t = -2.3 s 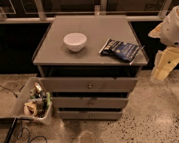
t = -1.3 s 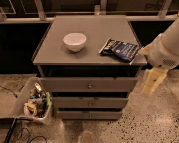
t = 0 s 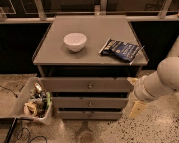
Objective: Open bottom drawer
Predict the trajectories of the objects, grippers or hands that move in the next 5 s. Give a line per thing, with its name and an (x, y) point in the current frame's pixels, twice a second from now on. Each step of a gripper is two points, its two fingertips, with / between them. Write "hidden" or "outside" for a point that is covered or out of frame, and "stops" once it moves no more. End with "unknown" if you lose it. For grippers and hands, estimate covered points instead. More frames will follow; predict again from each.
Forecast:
robot gripper: (127, 79)/(131, 118) (119, 84)/(122, 121) (114, 92)/(117, 125) (112, 99)/(116, 130) (112, 104)/(115, 133) (110, 105)/(113, 133) (109, 105)/(110, 132) (110, 107)/(109, 133) (109, 111)/(108, 136) (107, 114)/(106, 138) (106, 113)/(105, 138)

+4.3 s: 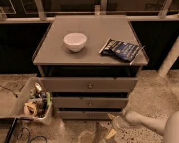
robot gripper: (108, 114)/(106, 139) (106, 113)/(105, 138) (105, 112)/(103, 136) (104, 110)/(102, 133) (107, 109)/(103, 129) (109, 109)/(104, 127) (108, 109)/(104, 128) (107, 109)/(103, 127) (107, 109)/(103, 121) (106, 110)/(103, 117) (105, 110)/(103, 117)

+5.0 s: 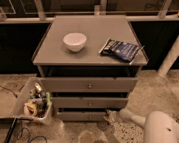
robot gripper: (105, 110)/(103, 117) (105, 112)/(104, 116) (105, 113)/(105, 115) (111, 120)/(110, 121) (107, 116)/(107, 118) (111, 111)/(107, 127) (112, 109)/(107, 130) (112, 109)/(107, 130) (112, 109)/(106, 128) (111, 109)/(105, 125) (110, 109)/(105, 120)

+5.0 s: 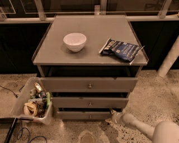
robot gripper: (110, 109)/(105, 120) (110, 109)/(106, 117) (110, 109)/(106, 116) (109, 111)/(106, 118) (109, 111)/(106, 118) (109, 112)/(107, 119) (110, 112)/(107, 119) (110, 112)/(106, 122) (110, 113)/(106, 123) (110, 114)/(107, 121) (111, 118)/(111, 120)

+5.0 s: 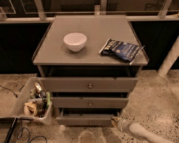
robot gripper: (111, 118)/(111, 120) (112, 119)/(112, 122) (112, 119)/(111, 126) (113, 117)/(110, 131) (115, 112)/(109, 135) (112, 110)/(106, 133) (113, 110)/(107, 132) (113, 110)/(107, 133) (112, 111)/(108, 135) (111, 112)/(108, 136) (110, 111)/(106, 134)

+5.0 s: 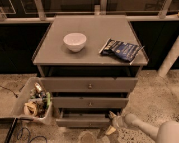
gray drawer with metal knob: (90, 118) (90, 118) (90, 118) (90, 118) (90, 119) (90, 120) (90, 121) (90, 121) (90, 121) stops
robot gripper: (110, 111)/(106, 134) (109, 112)/(106, 131) (108, 116)/(105, 126) (108, 117)/(106, 125) (108, 118)/(106, 126) (108, 120)/(106, 128) (108, 121)/(106, 129) (108, 121)/(106, 129) (109, 122)/(107, 130) (110, 123)/(108, 131) (110, 125)/(109, 133)

